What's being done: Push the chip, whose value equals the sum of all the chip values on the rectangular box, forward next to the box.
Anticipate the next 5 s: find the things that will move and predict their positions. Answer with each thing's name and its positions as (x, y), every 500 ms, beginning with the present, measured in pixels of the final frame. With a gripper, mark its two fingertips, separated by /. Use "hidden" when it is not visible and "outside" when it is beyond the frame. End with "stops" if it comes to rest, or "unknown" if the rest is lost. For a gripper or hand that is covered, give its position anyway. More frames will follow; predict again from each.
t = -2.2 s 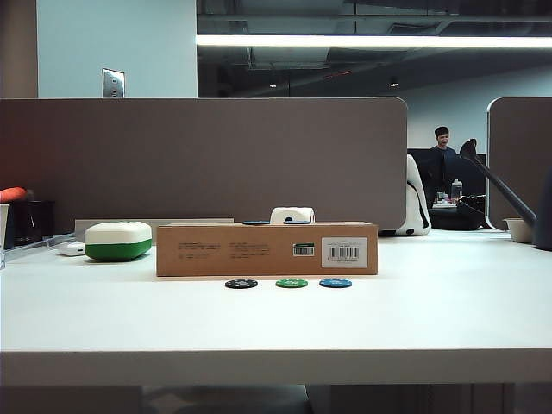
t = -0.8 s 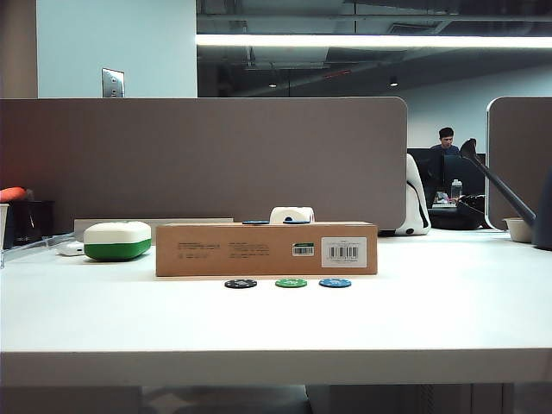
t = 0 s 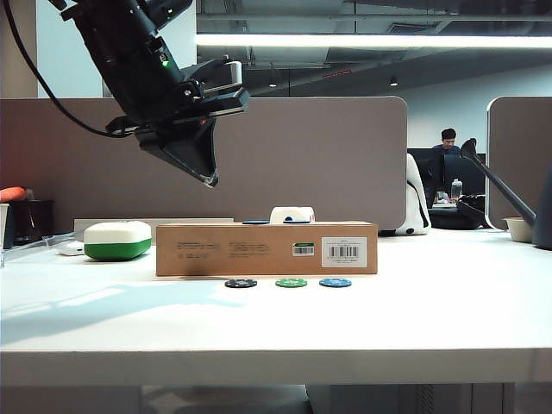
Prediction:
robot's left gripper: (218, 183)/(218, 183) (244, 163)/(244, 163) (254, 162)/(254, 162) stops
robot's right gripper: outside outside outside (532, 113)/(532, 113) (354, 247)/(354, 247) (241, 286)/(241, 286) (226, 293)/(226, 293) (243, 290)/(243, 290) (241, 287)/(241, 287) (230, 288)/(230, 288) (238, 285)/(238, 285)

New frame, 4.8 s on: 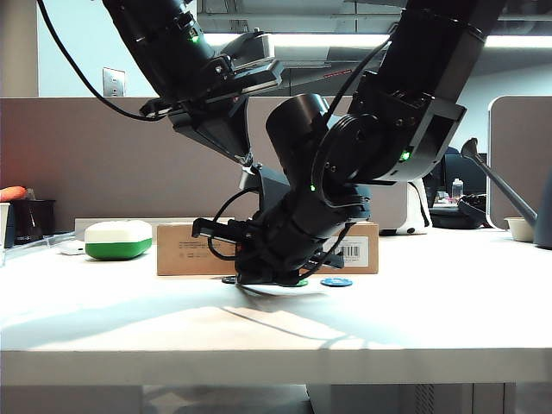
robot's left gripper: (253, 162)/(253, 162) (253, 162)/(253, 162) (253, 162)/(253, 162) (253, 162)/(253, 162) (254, 162)/(254, 162) (253, 162)/(253, 162) (253, 162)/(253, 162) (247, 122)/(247, 122) outside outside outside
robot's right gripper: (239, 285)/(239, 285) (222, 288)/(222, 288) (234, 281)/(234, 281) (226, 280)/(226, 280) (271, 232)/(271, 232) (359, 162)/(359, 162) (494, 62)/(494, 62) outside outside stops

